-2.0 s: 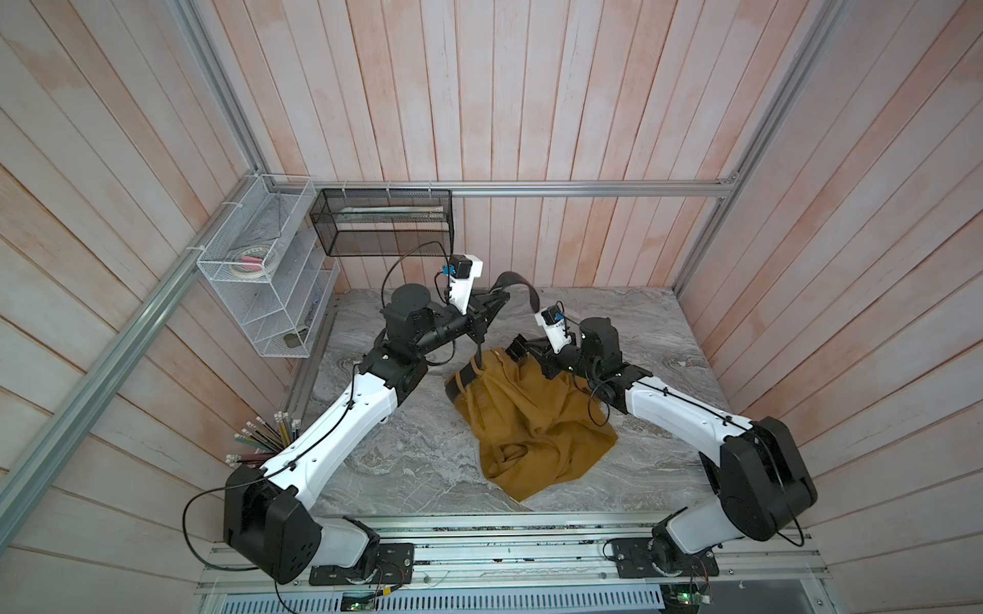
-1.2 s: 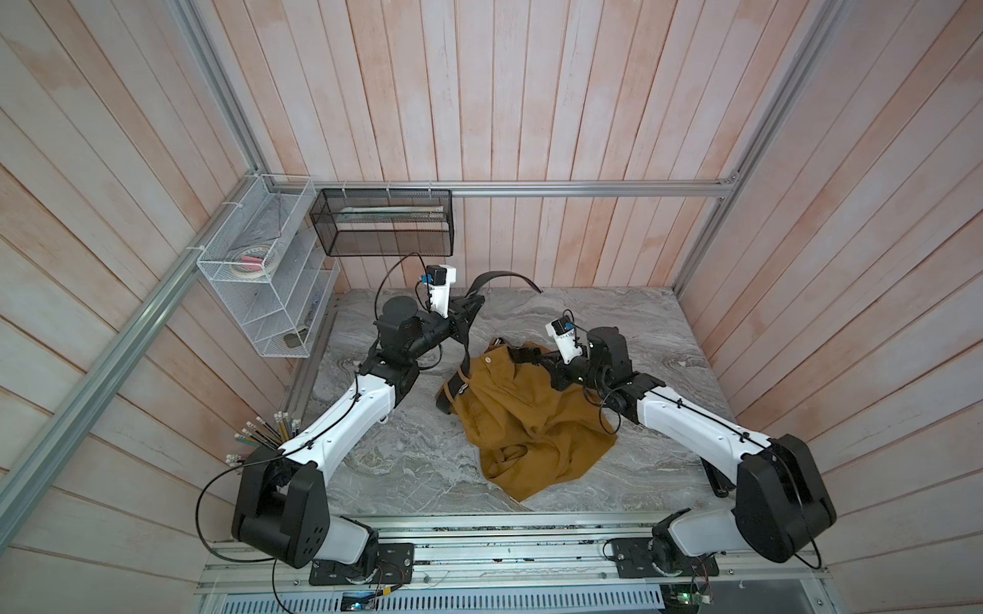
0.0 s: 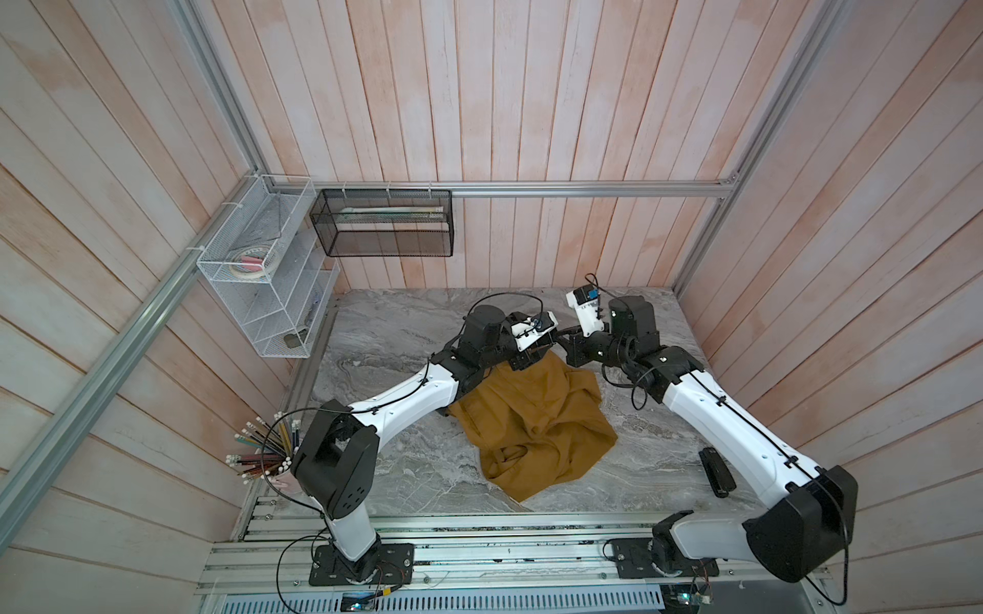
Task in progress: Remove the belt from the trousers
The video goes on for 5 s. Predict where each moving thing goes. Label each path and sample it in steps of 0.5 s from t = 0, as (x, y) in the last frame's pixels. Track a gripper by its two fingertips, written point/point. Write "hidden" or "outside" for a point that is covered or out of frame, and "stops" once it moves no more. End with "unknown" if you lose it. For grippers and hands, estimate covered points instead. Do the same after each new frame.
black belt: (498, 362) (497, 360) (493, 354) (489, 351) (482, 345) (488, 339) (515, 332) (525, 329) (524, 330) (515, 329) (513, 340)
mustard brown trousers: (531, 418) (531, 418) (531, 417) (529, 416) (526, 415) (531, 412) (550, 405) (558, 402) stops
robot's left gripper: (537, 321)/(550, 345) (543, 329)/(550, 344) (538, 310)/(548, 322) (539, 300)/(549, 313) (527, 284)/(538, 297) (501, 300)/(514, 313) (474, 356)/(497, 379) (514, 321)/(532, 338) (541, 326)/(546, 329) (529, 325)/(532, 327) (492, 373)/(494, 375)
robot's right gripper: (555, 335)/(555, 335) (561, 333)/(577, 325) (558, 357)/(583, 346) (524, 347)/(541, 335) (501, 343)/(511, 332) (501, 329)/(502, 327) (550, 309)/(552, 307) (555, 313)/(558, 312) (553, 315)/(556, 313) (535, 322)/(548, 314) (546, 315)/(550, 313)

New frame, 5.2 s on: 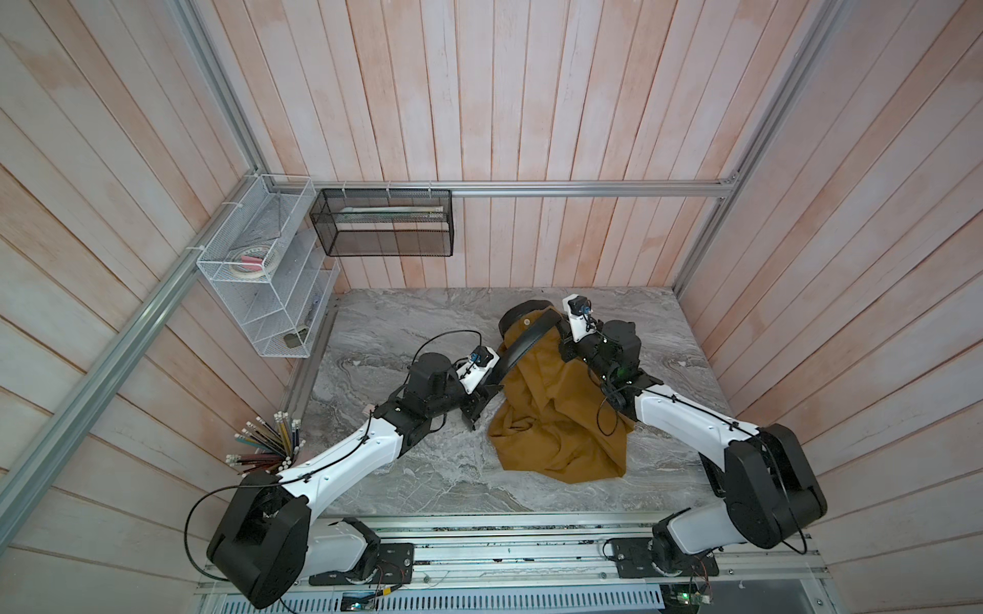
black belt: (515, 347) (519, 349) (515, 340) (501, 344) (491, 354) (495, 357) (494, 359) (482, 365) (477, 373) (480, 370) (490, 367)
robot's left gripper: (490, 372)/(502, 387) (537, 316)/(553, 338) (548, 336)/(550, 339) (510, 345)/(513, 349) (485, 358)/(496, 372) (535, 299)/(553, 327) (560, 321)/(562, 324) (529, 317)/(531, 319) (511, 339)/(513, 341) (528, 307)/(543, 327) (569, 297)/(582, 317)
robot's right gripper: (554, 318)/(558, 316) (562, 318)/(566, 315) (548, 324)/(567, 312) (542, 311)/(560, 304) (564, 313)/(567, 312) (583, 309)/(587, 309) (584, 312)/(588, 311) (559, 307)/(575, 301) (561, 314)/(564, 313) (587, 311)/(591, 310) (597, 309)/(601, 309)

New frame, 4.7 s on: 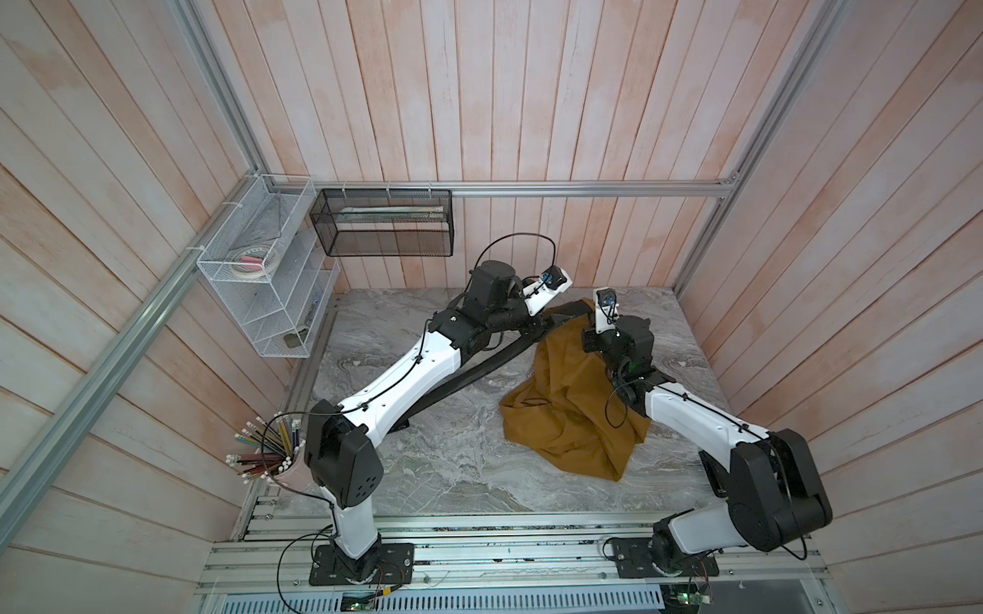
black belt: (482, 367) (495, 367) (495, 367) (494, 364) (492, 351) (497, 328) (492, 302) (476, 301) (465, 340) (445, 359) (426, 367)
robot's left gripper: (552, 294)/(566, 318) (574, 306)/(582, 318) (569, 314)/(582, 335) (576, 315)/(577, 318) (566, 295)/(568, 298) (558, 300)/(560, 303) (510, 233)/(514, 236) (477, 241)/(480, 243) (468, 340)/(471, 342) (419, 324)/(452, 330) (363, 318)/(402, 322)
robot's right gripper: (590, 311)/(594, 310) (599, 311)/(603, 310) (601, 311)/(606, 310) (597, 309)/(608, 307) (582, 293)/(602, 290) (574, 294)/(592, 292) (579, 312)/(596, 314) (579, 320)/(596, 322) (600, 281)/(621, 282) (651, 324)/(686, 337) (648, 346)/(686, 359)

